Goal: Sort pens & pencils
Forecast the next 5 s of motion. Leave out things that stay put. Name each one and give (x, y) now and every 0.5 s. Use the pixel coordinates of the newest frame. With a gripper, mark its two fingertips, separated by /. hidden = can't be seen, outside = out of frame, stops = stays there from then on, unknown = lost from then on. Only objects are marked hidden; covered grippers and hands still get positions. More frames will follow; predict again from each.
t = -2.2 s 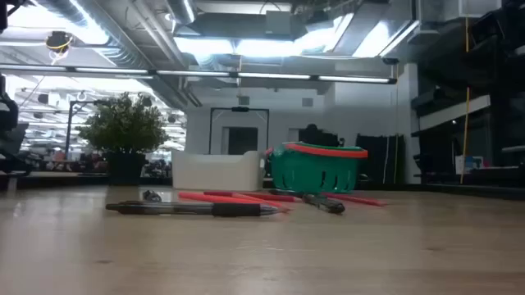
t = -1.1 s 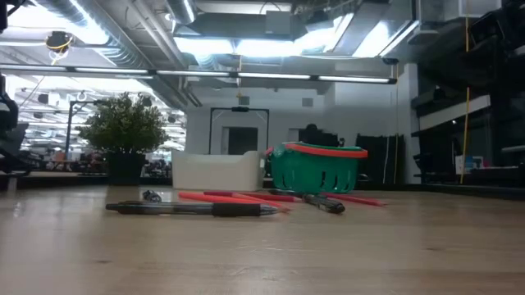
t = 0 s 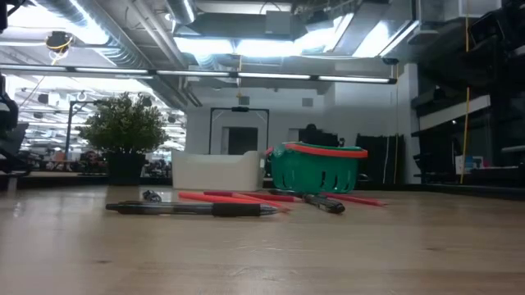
robot's left gripper: outside outside outside (122, 57)/(119, 55) (139, 71)/(138, 68) (140, 71)/(138, 69) (141, 72)/(140, 71) (141, 72)/(140, 70) (155, 67)/(154, 65) (189, 88)/(188, 87) (194, 101)/(193, 100)
robot's right gripper: (429, 66)/(421, 70) (429, 65)/(421, 70) (429, 62)/(421, 69) (429, 54)/(421, 61) (429, 53)/(421, 61) (429, 52)/(421, 60) (429, 57)/(421, 62) (423, 58)/(416, 65) (408, 51)/(404, 56) (364, 51)/(362, 55) (344, 70)/(344, 73)

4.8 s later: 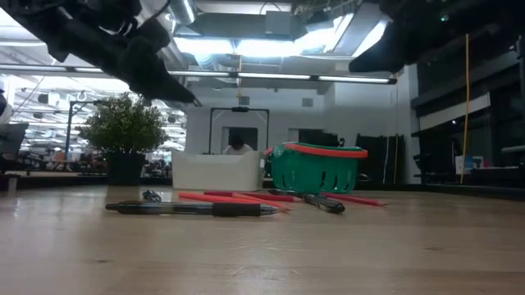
robot's left gripper: (194, 101)/(193, 100) (193, 103)/(192, 102) (191, 106)/(192, 105) (191, 107)/(189, 106) (190, 107)/(188, 106) (189, 110)/(187, 109) (186, 114)/(184, 113) stops
robot's right gripper: (349, 68)/(348, 70) (340, 81)/(340, 84) (322, 112)/(326, 114) (327, 117)/(338, 125) (334, 150)/(348, 157) (334, 184)/(349, 181) (325, 186)/(346, 184) (337, 196)/(358, 192) (332, 204)/(354, 202) (335, 205)/(350, 204) (339, 206)/(350, 205)

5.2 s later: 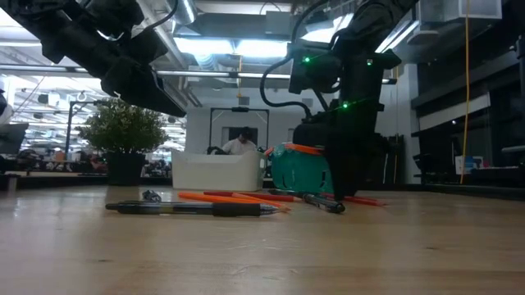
dark red pencil: (341, 197) (347, 198) (342, 188) (331, 163) (321, 131) (317, 113) (317, 109) (317, 116) (316, 123) (314, 129) (316, 132)
robot's right gripper: (341, 206)/(348, 206) (344, 207)/(346, 207) (340, 201)/(342, 201) (318, 165)/(320, 165) (308, 127)/(309, 127) (309, 118)/(310, 118) (308, 103)/(309, 103) (311, 118)/(312, 118) (313, 126)/(314, 126) (314, 131)/(315, 131) (316, 136)/(317, 136)

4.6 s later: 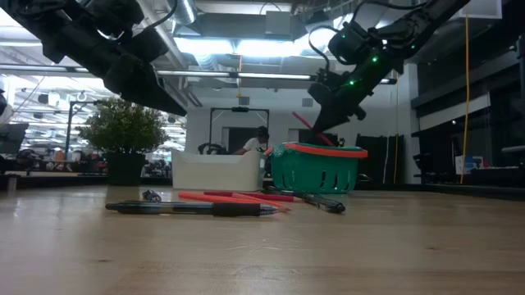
dark red pencil: (314, 130) (317, 132) (318, 141) (319, 159) (319, 171) (319, 178) (319, 182) hidden hidden hidden hidden
robot's left gripper: (186, 114)/(183, 113) (187, 112)/(185, 111) (189, 109)/(188, 107) (189, 110)/(187, 108) (189, 110)/(187, 108) (189, 110)/(187, 108) (189, 110)/(187, 108) (193, 101)/(190, 98) (196, 90)/(192, 86) (192, 115)/(187, 114) (203, 148)/(196, 148)
robot's right gripper: (313, 132)/(314, 132) (316, 136)/(317, 136) (315, 145)/(316, 146) (308, 155)/(309, 156) (306, 163)/(307, 163) (307, 163)/(310, 164) (307, 163)/(311, 164) (306, 128)/(309, 130) (303, 104)/(306, 106) (316, 108)/(317, 111) (322, 118)/(323, 120)

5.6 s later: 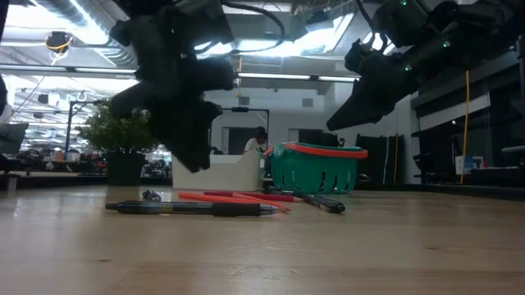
orange-red pencil: (231, 201) (231, 201) (230, 201) (226, 201) (222, 200) (220, 192) (223, 164) (242, 128) (257, 105) (269, 87) (281, 68)
orange-red pencil: (259, 202) (259, 202) (260, 202) (262, 202) (272, 202) (277, 202) stops
robot's left gripper: (205, 171)/(194, 173) (201, 188)/(189, 192) (201, 190)/(189, 194) (194, 210)/(181, 213) (183, 213)/(182, 213) (190, 197)/(189, 198) (200, 168)/(199, 168) (224, 136)/(223, 135) (254, 104)/(253, 104) (268, 88)/(268, 87) (271, 85)/(270, 85)
robot's right gripper: (326, 126)/(327, 128) (325, 123)/(325, 125) (325, 123)/(325, 125) (325, 123)/(325, 125) (325, 123)/(325, 125) (325, 124)/(325, 126) (326, 125)/(326, 126) (332, 130)/(331, 131) (344, 99)/(344, 102) (330, 84)/(329, 88) (289, 78)/(291, 83)

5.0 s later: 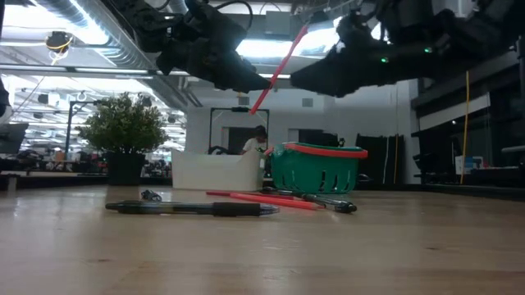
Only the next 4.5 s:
orange-red pencil: (281, 68) (281, 74) (281, 78) (281, 81) (281, 84) (281, 84) (292, 85) (306, 87) (318, 93) (326, 105)
robot's left gripper: (271, 85)/(270, 85) (271, 92)/(270, 92) (271, 93)/(270, 93) (271, 94)/(270, 94) (273, 97)/(270, 94) (260, 101)/(255, 98) (229, 84)/(223, 80) (224, 93)/(218, 89) (210, 93)/(205, 91) (209, 98)/(204, 96)
robot's right gripper: (289, 78)/(291, 83) (277, 62)/(278, 67) (278, 66)/(278, 68) (278, 70)/(279, 70) (279, 72)/(279, 73) (279, 73)/(279, 74) (284, 74)/(285, 74) (303, 73)/(303, 74) (314, 85)/(315, 85) (322, 97)/(324, 97)

